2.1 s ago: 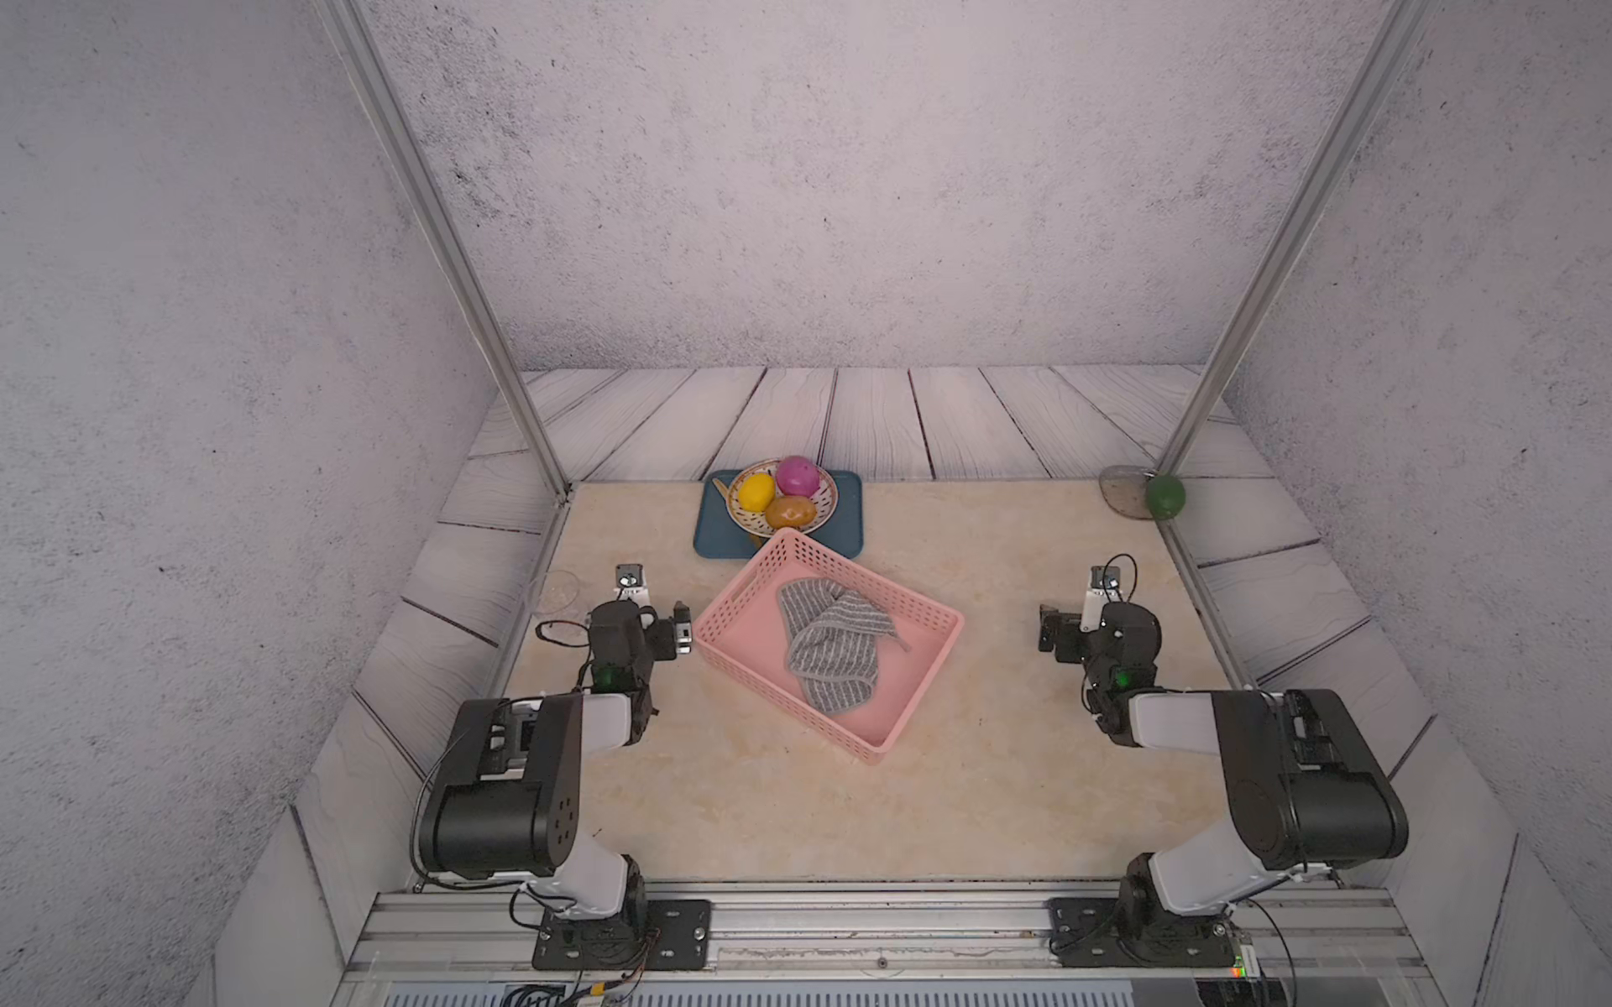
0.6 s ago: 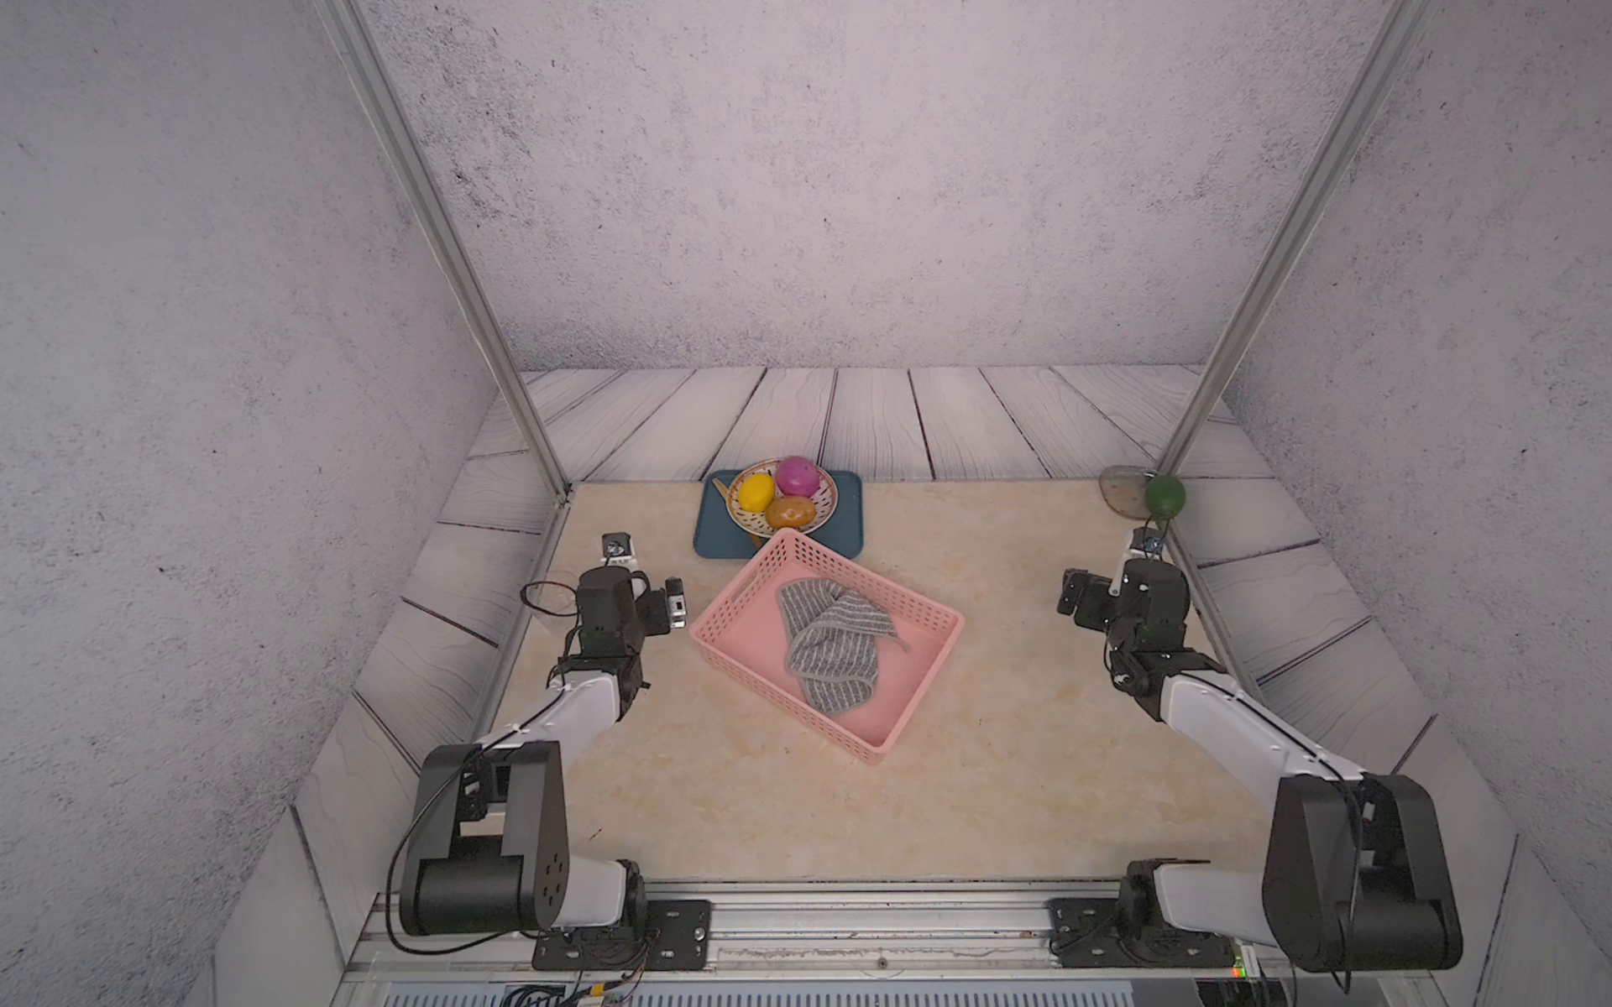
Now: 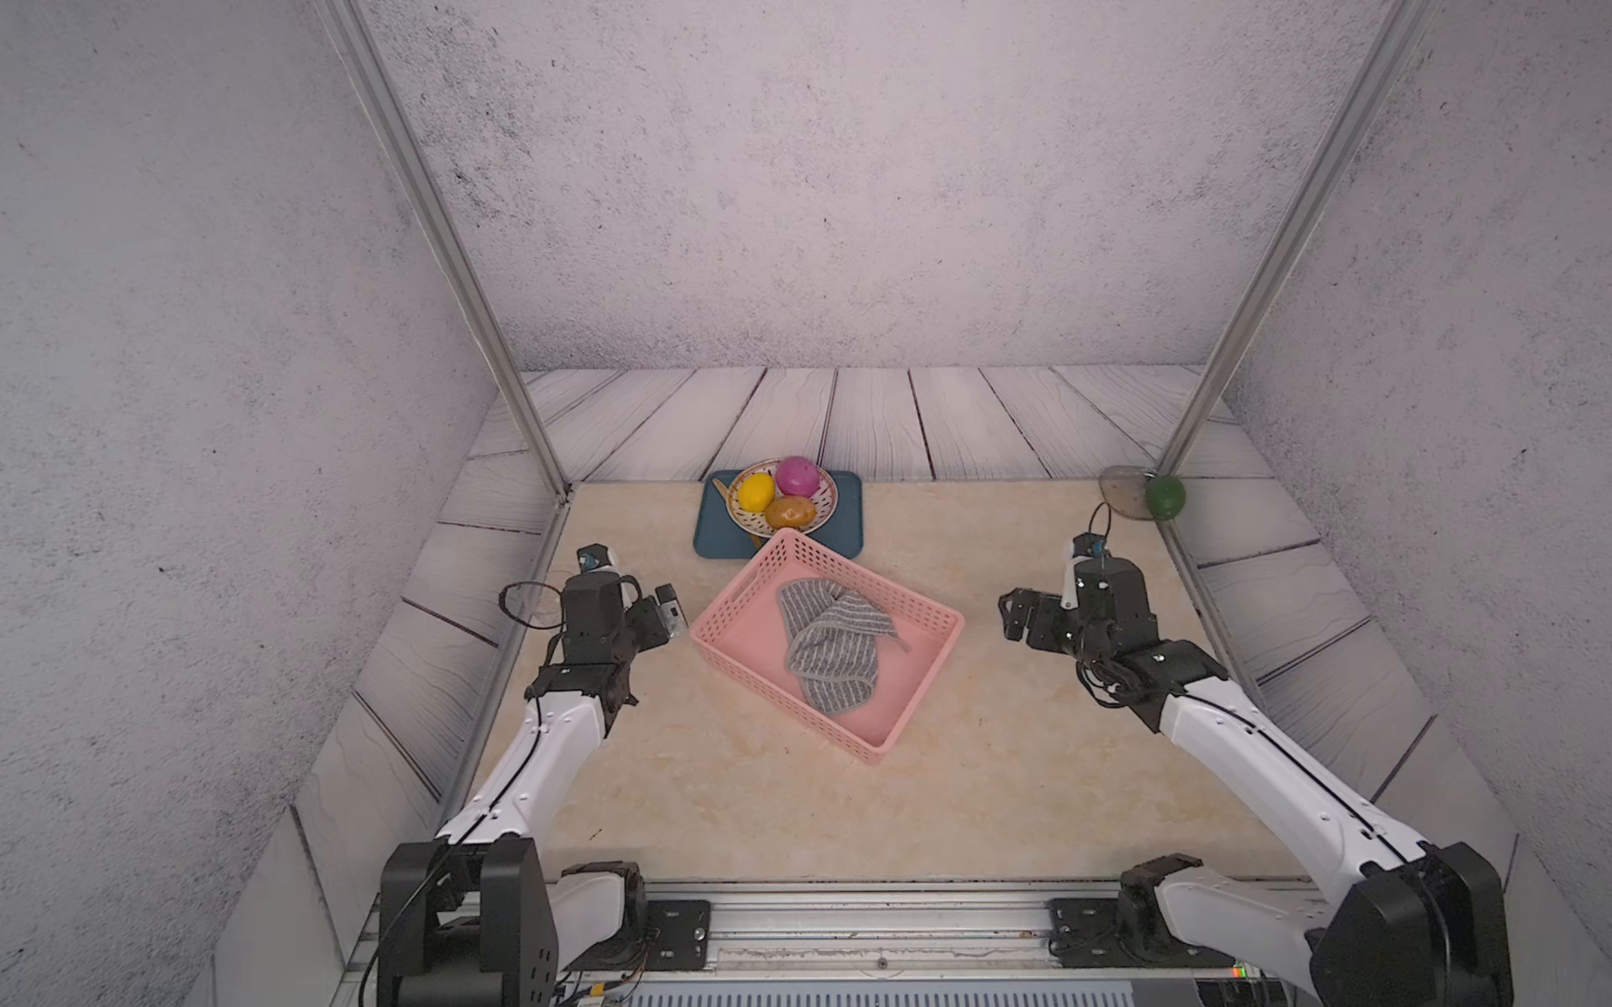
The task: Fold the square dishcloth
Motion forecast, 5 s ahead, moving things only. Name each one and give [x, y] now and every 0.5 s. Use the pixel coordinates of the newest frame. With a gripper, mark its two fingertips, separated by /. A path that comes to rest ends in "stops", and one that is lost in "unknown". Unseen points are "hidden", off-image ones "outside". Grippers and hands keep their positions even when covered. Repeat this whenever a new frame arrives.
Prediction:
grey striped dishcloth: [834, 639] [834, 639] [831, 639] [821, 639] [853, 630] [914, 614] [975, 598] [980, 597] [946, 607] stops
pink plastic basket: [829, 642] [829, 642] [829, 642] [829, 642] [829, 642] [829, 642] [829, 642] [822, 643] [811, 644] [782, 649] [750, 654]
robot's left gripper: [610, 615]/[671, 594] [629, 627]/[686, 601] [639, 644]/[695, 618] [640, 649]/[694, 623] [645, 647]/[688, 626] [665, 621]/[703, 606] [724, 600]/[765, 597] [733, 600]/[777, 598] [733, 606]/[783, 602] [715, 598]/[775, 589] [774, 582]/[825, 587]
robot's right gripper: [1007, 601]/[1070, 612] [904, 629]/[952, 615] [869, 635]/[907, 620] [849, 635]/[867, 629] [808, 634]/[809, 634] [823, 595]/[824, 594] [960, 557]/[961, 556] [1016, 566]/[1017, 566] [939, 603]/[940, 603] [853, 630]/[854, 630] [899, 599]/[899, 599]

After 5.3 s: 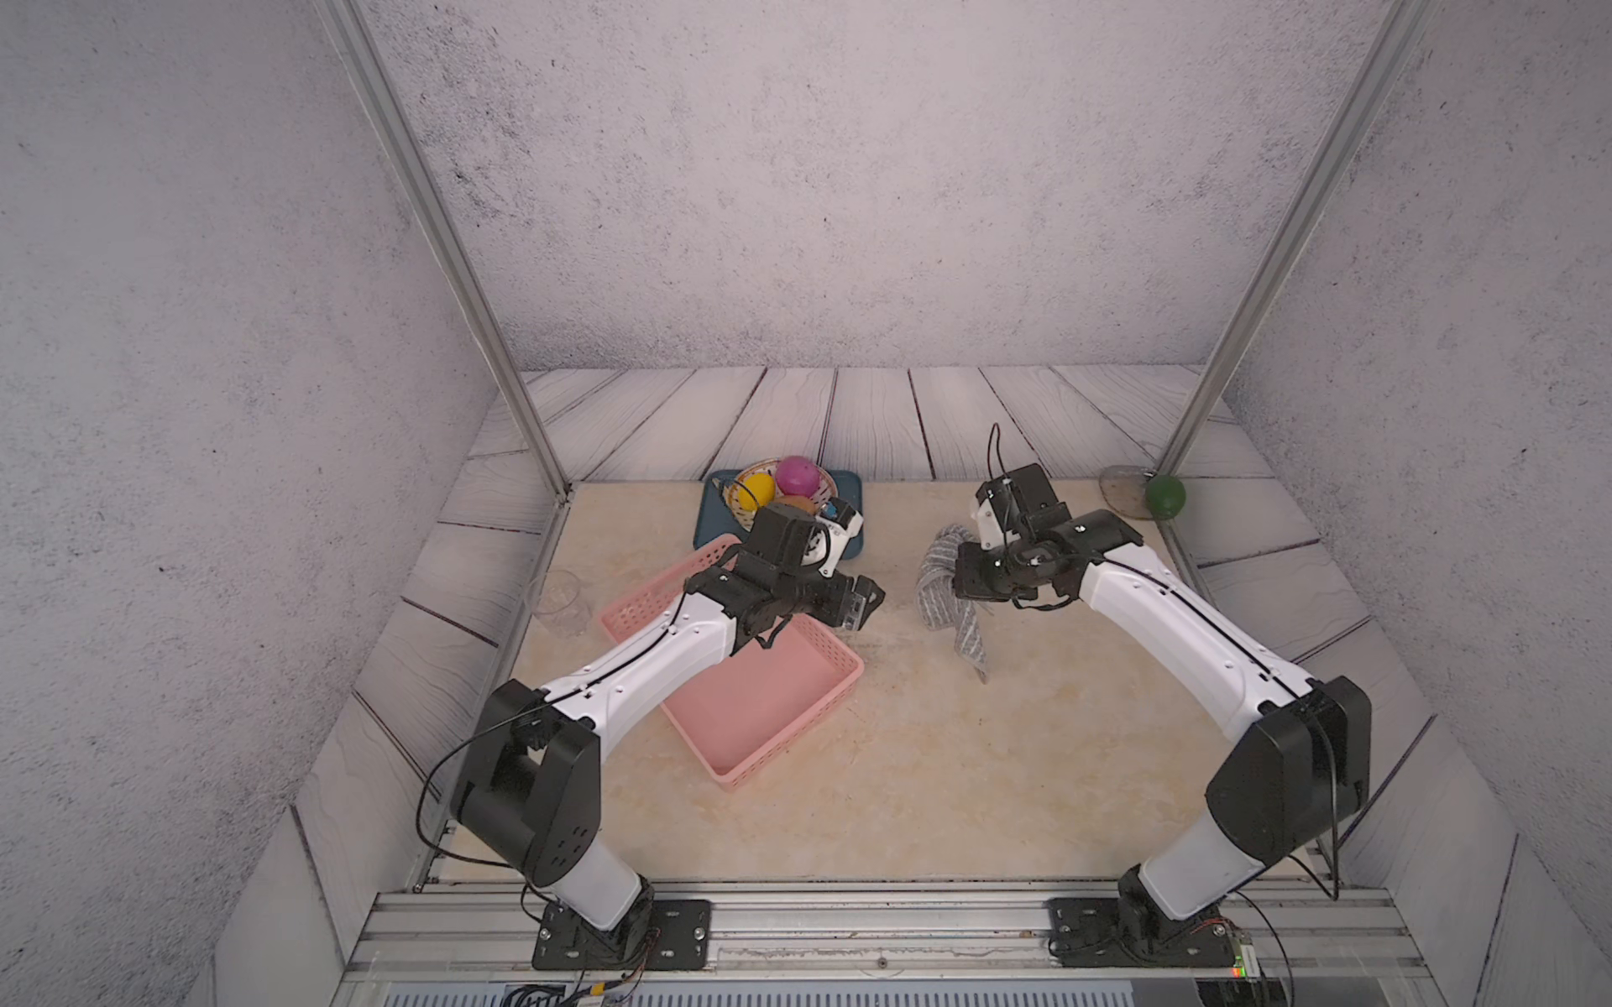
grey striped dishcloth: [952, 592] [958, 596] [963, 606] [963, 635] [957, 639] [955, 639] [953, 639] [946, 639] [947, 644] [919, 687] [919, 682]
robot's left gripper: [837, 576]/[882, 596] [899, 604]/[934, 624] [927, 611]/[929, 611] [924, 629]/[926, 630] [911, 643]/[913, 643] [906, 643]/[908, 644] [902, 643]/[904, 643] [890, 630]/[892, 630] [911, 604]/[913, 606] stops
robot's right gripper: [957, 585]/[957, 585] [972, 586]/[973, 586] [979, 588]/[980, 588] [992, 615]/[1027, 622] [980, 653]/[1007, 661] [968, 671]/[990, 678] [970, 674]/[978, 677] [990, 663]/[991, 663] [1079, 621]/[1080, 621] [1121, 651]/[1122, 651] [1022, 693]/[1044, 696]

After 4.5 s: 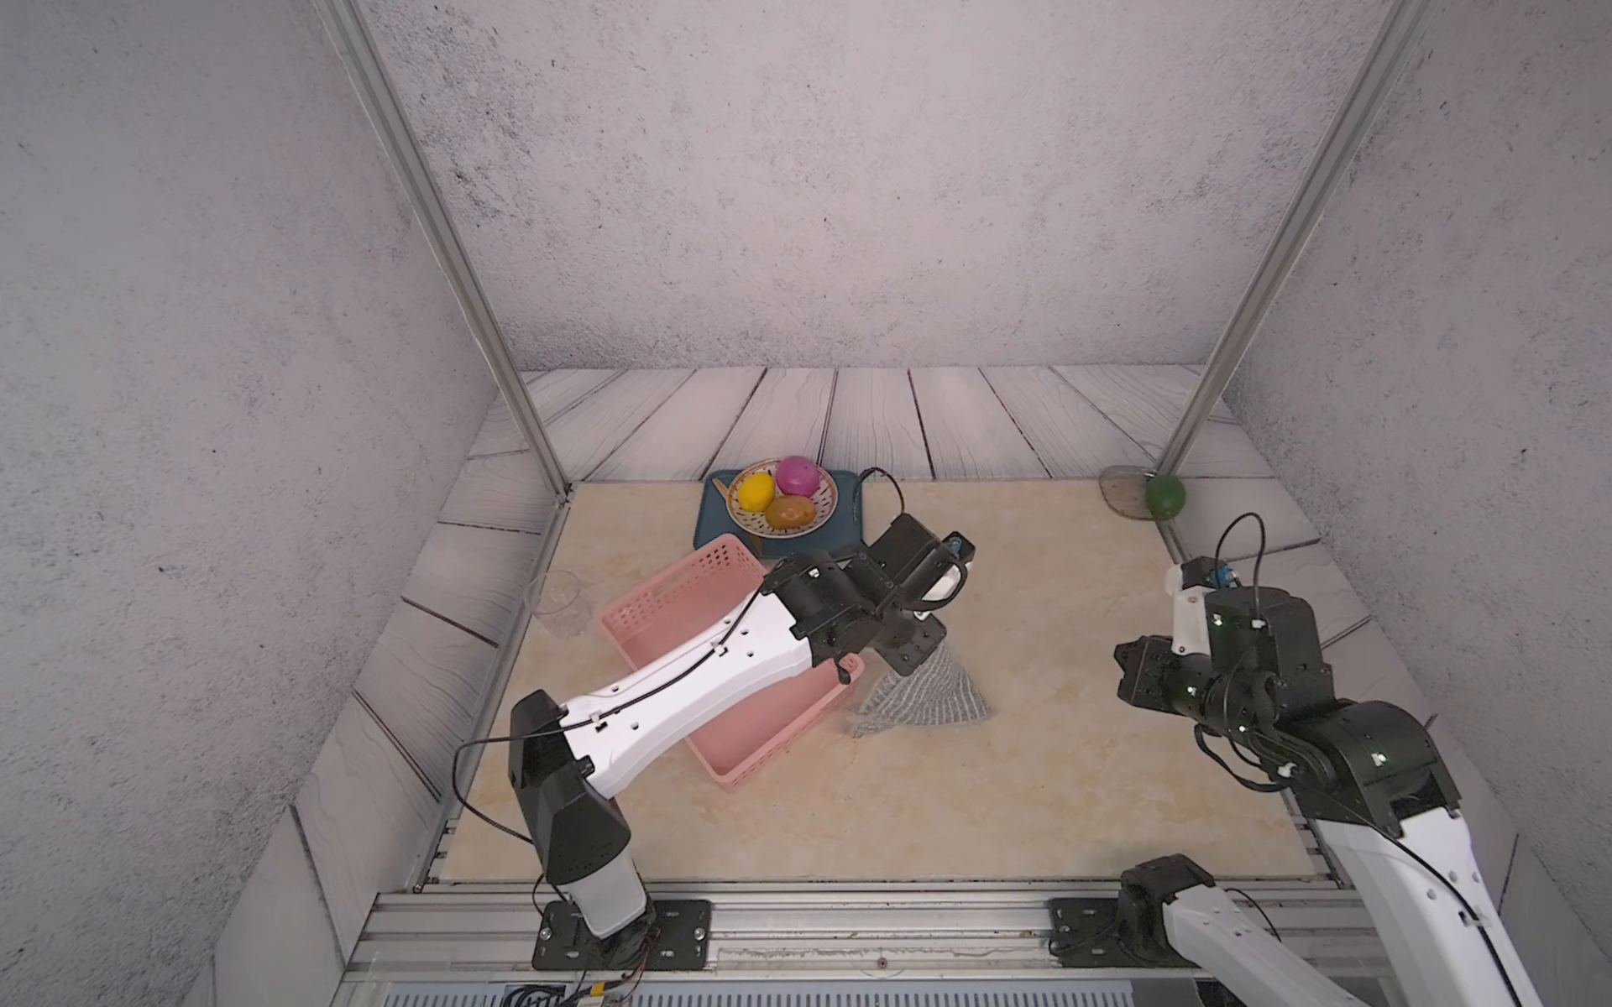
grey striped dishcloth: [919, 687] [919, 682] [918, 667] [917, 652] [917, 612] [917, 612] [919, 609] [919, 607] [922, 605] [926, 602] [939, 626]
robot's left gripper: [915, 626]/[917, 628] [916, 613]/[918, 615] [900, 593]/[902, 594] [912, 558]/[914, 558] [867, 520]/[918, 533] [863, 563]/[899, 572] [861, 627]/[883, 633] [834, 634]/[856, 642] [838, 620]/[869, 629] [849, 628]/[864, 632] [869, 649]/[871, 650]
robot's right gripper: [1121, 651]/[1122, 651] [1022, 693]/[1044, 696] [947, 700]/[971, 698] [957, 667]/[988, 668] [996, 645]/[1029, 651] [959, 616]/[982, 621] [935, 619]/[955, 623] [922, 619]/[950, 628] [926, 606]/[948, 617] [938, 610]/[945, 614] [959, 618]/[961, 618]

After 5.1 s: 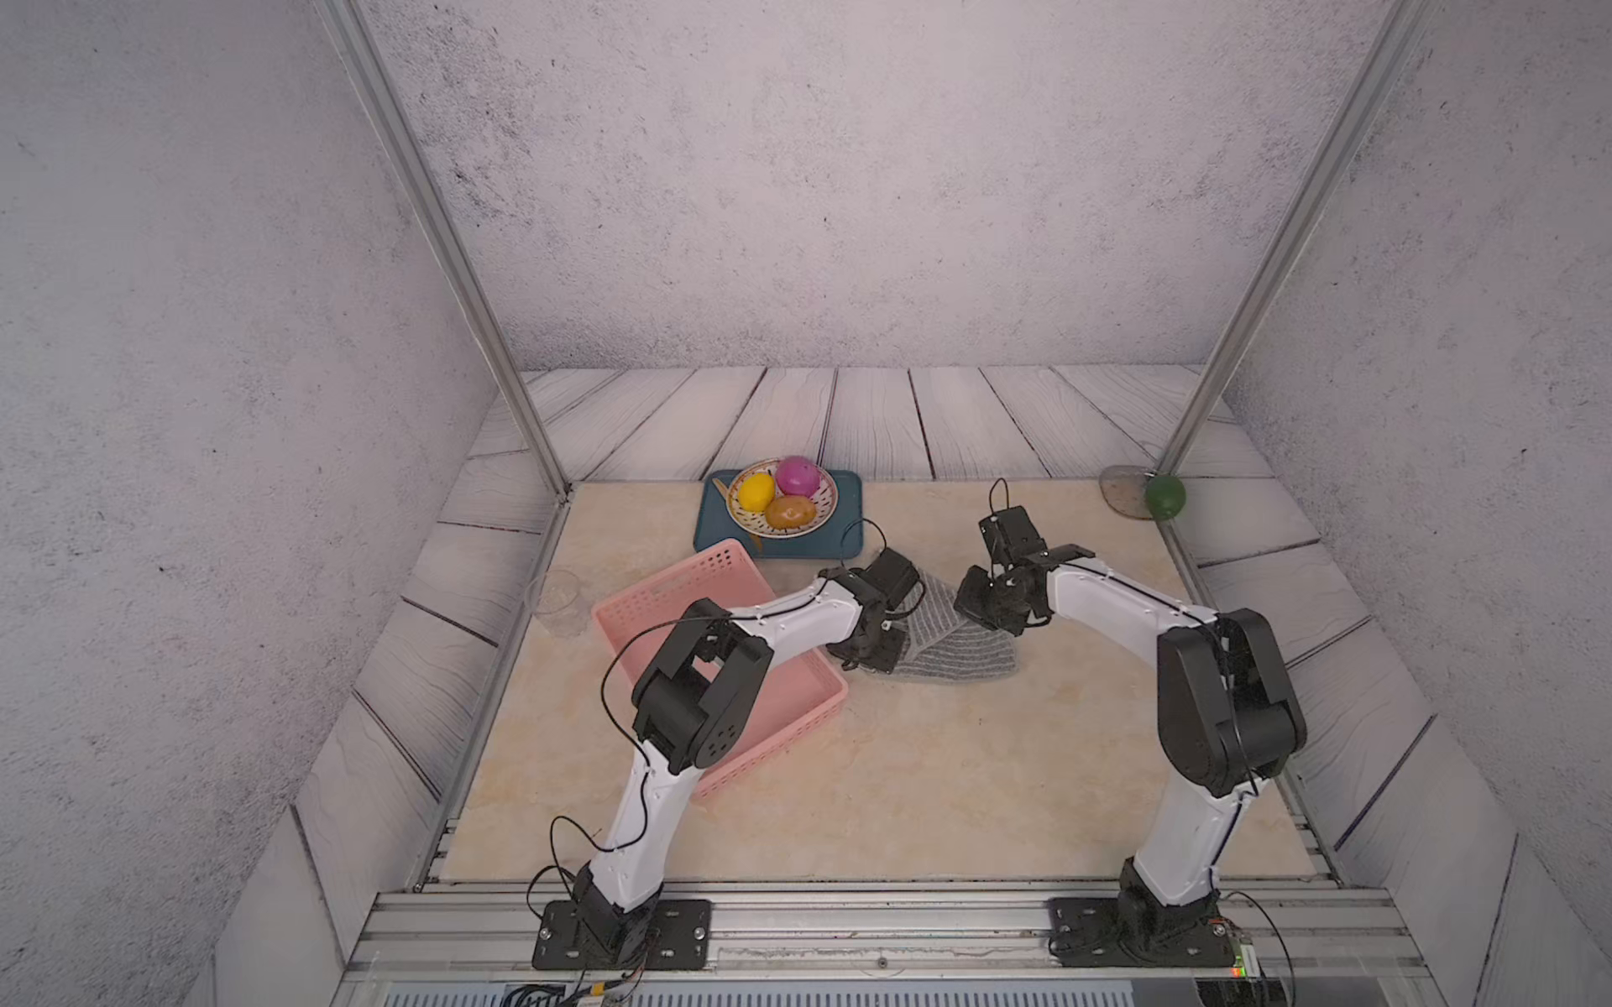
grey striped dishcloth: [942, 632] [957, 642] [960, 644] [960, 644] [960, 643] [960, 642] [957, 632] [951, 628] [927, 607] [918, 607] [927, 619]
robot's left gripper: [872, 661]/[875, 662] [885, 680]/[889, 682] [867, 670]/[901, 681] [890, 671]/[911, 676] [894, 687]/[906, 689] [895, 687]/[899, 688] [895, 687]/[897, 687] [882, 682]/[911, 687] [859, 596]/[904, 600] [871, 603]/[899, 606] [916, 652]/[930, 656]
robot's right gripper: [968, 613]/[970, 614] [995, 598]/[1015, 612] [999, 595]/[1035, 609] [955, 663]/[988, 663] [952, 661]/[973, 660] [969, 658]/[969, 658] [982, 596]/[983, 596] [983, 570]/[984, 570] [985, 565]/[985, 565] [984, 572]/[984, 572] [999, 594]/[1000, 594]

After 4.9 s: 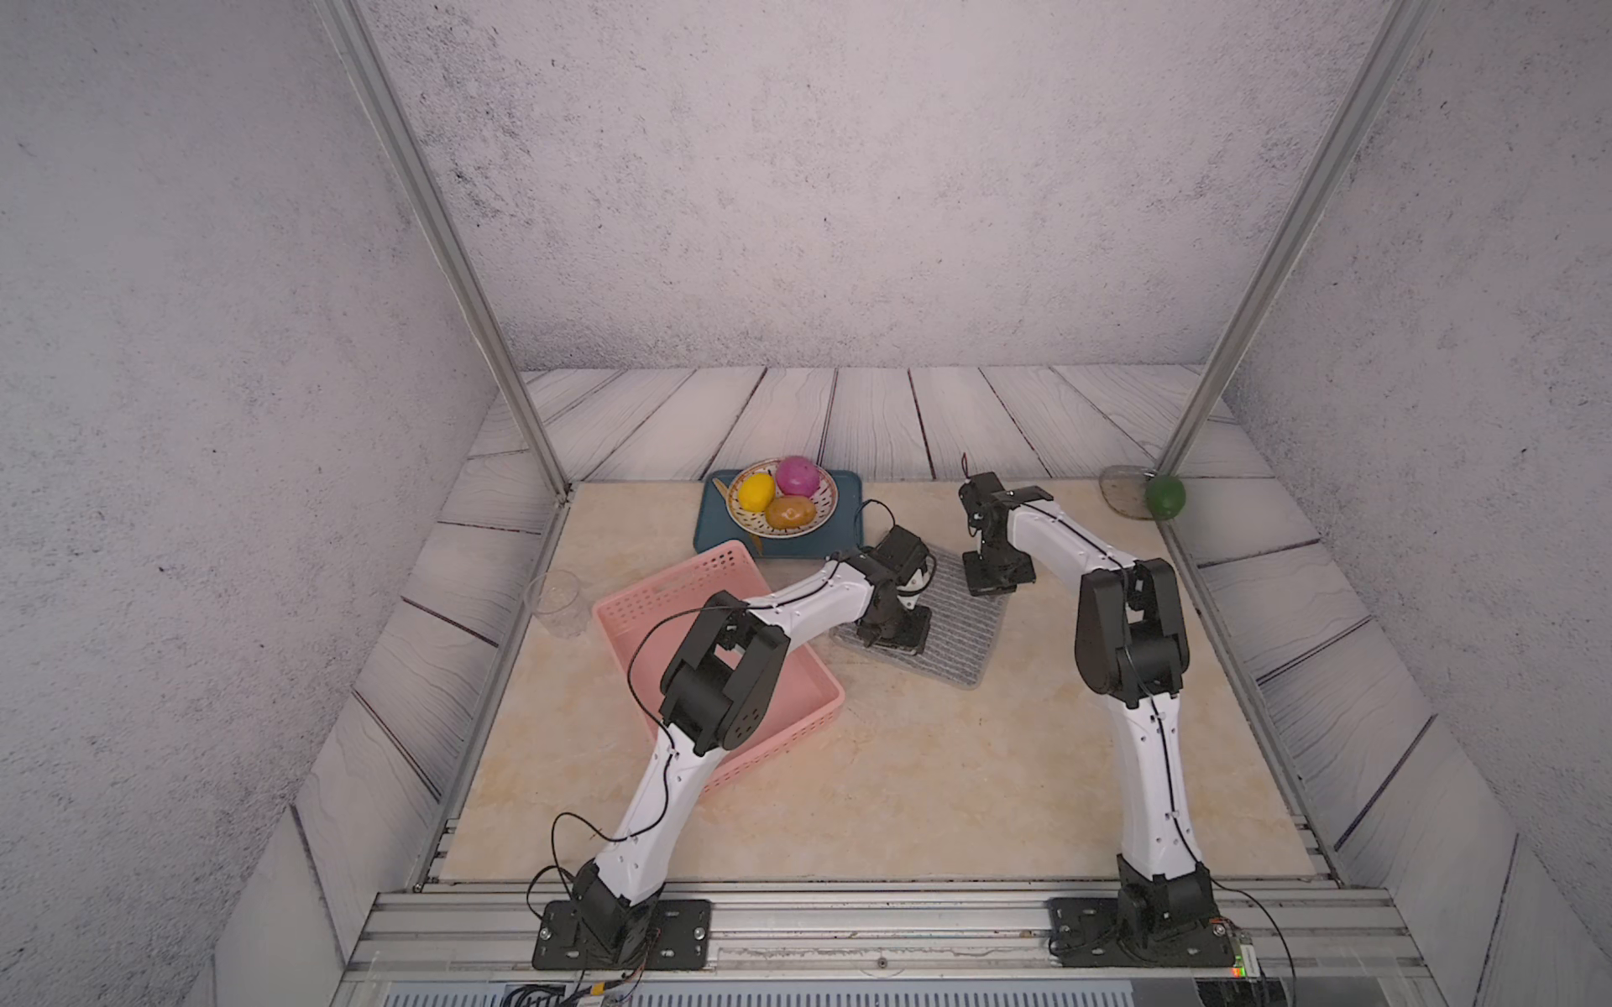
grey striped dishcloth: [922, 614] [947, 638] [962, 652] [962, 652] [957, 650] [957, 650] [957, 650] [953, 650] [942, 651] [935, 668] [930, 688]
robot's left gripper: [908, 647]/[924, 651] [958, 686]/[965, 688] [953, 679]/[993, 691] [880, 586]/[917, 591] [860, 588]/[891, 599] [865, 590]/[890, 601] [874, 593]/[886, 597] [878, 595]/[880, 596] [876, 579]/[878, 580] [876, 611]/[878, 612] [865, 625]/[867, 626]
robot's right gripper: [995, 592]/[996, 592] [1015, 598]/[1016, 598] [1014, 601]/[1015, 601] [1008, 600]/[1009, 600] [999, 596]/[1000, 596] [996, 596]/[996, 596] [995, 597]/[995, 597] [1004, 592]/[1005, 592] [1022, 599]/[1023, 599] [1021, 634]/[1021, 634] [1014, 657]/[1015, 657]

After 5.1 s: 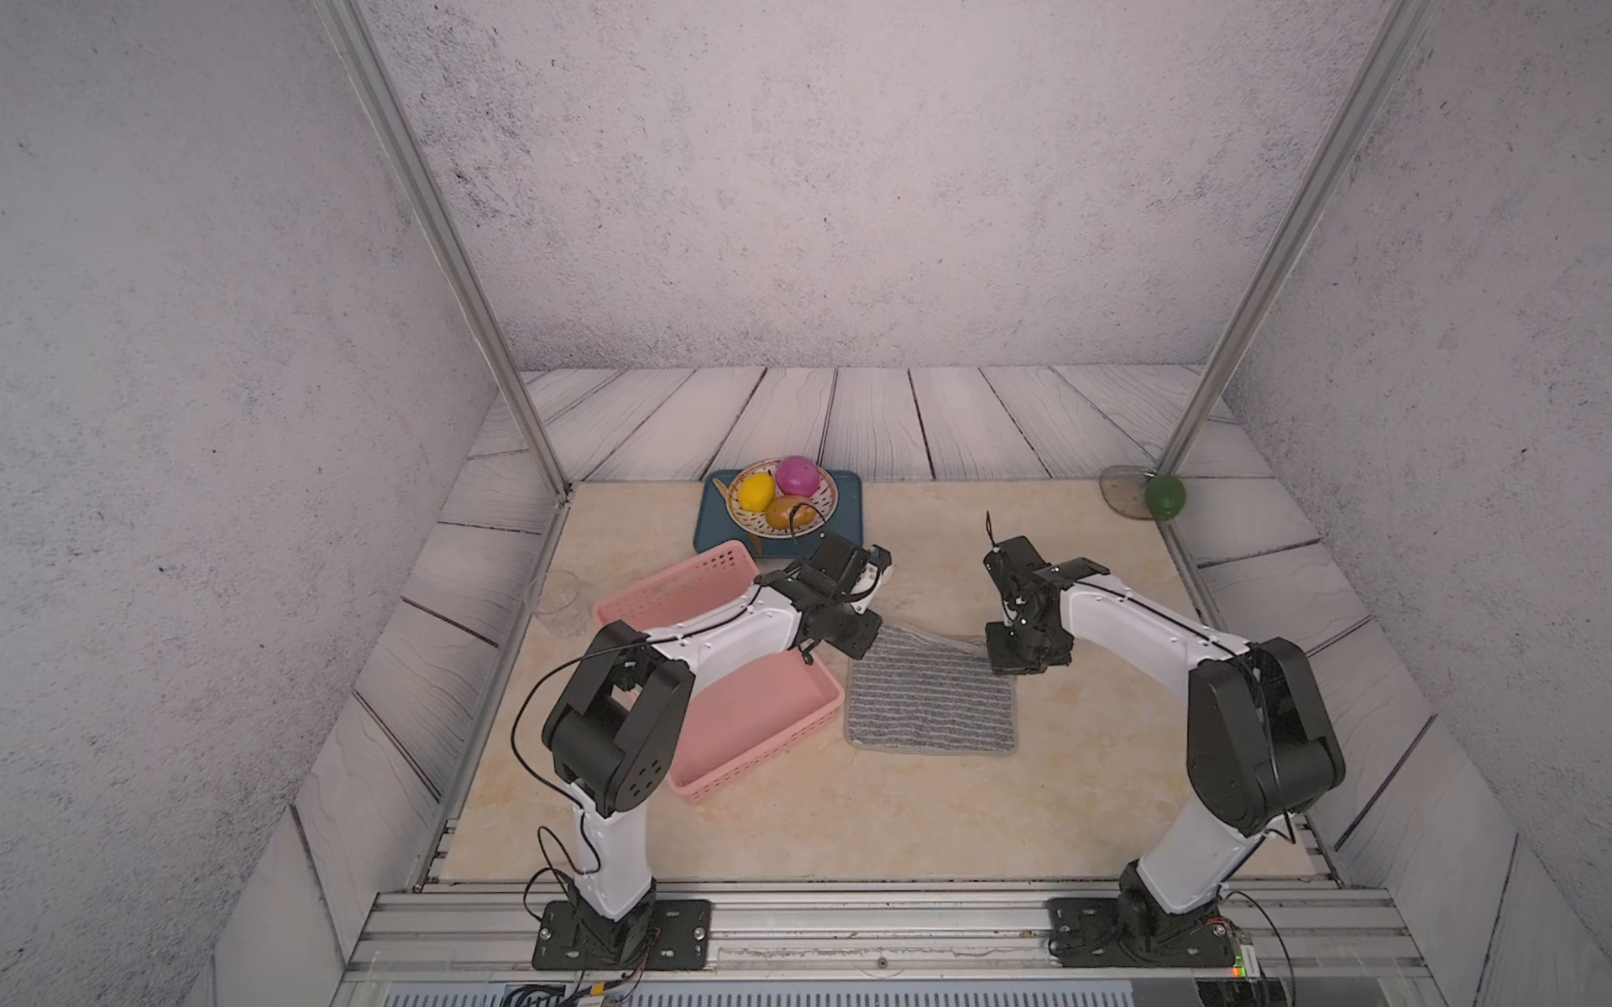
grey striped dishcloth: [929, 692] [931, 699] [929, 707] [924, 714] [925, 719] [928, 721] [929, 723] [929, 723] [931, 723] [944, 718] [963, 699]
robot's left gripper: [865, 630]/[867, 632] [878, 648]/[880, 650] [861, 672]/[863, 674] [855, 693]/[857, 694] [854, 713]/[856, 715] [856, 723]/[858, 725] [844, 739]/[870, 763] [838, 740]/[858, 753] [816, 740]/[853, 751] [847, 751]/[867, 757] [868, 712]/[892, 720]
robot's right gripper: [1015, 667]/[1015, 667] [1015, 684]/[1016, 684] [1013, 707]/[1014, 706] [1013, 716]/[1014, 716] [1022, 724]/[1023, 724] [1017, 736]/[1018, 736] [1007, 758]/[1029, 758] [1013, 753]/[1038, 756] [1005, 734]/[1026, 739] [1010, 752]/[1026, 756] [1026, 723]/[1042, 728]

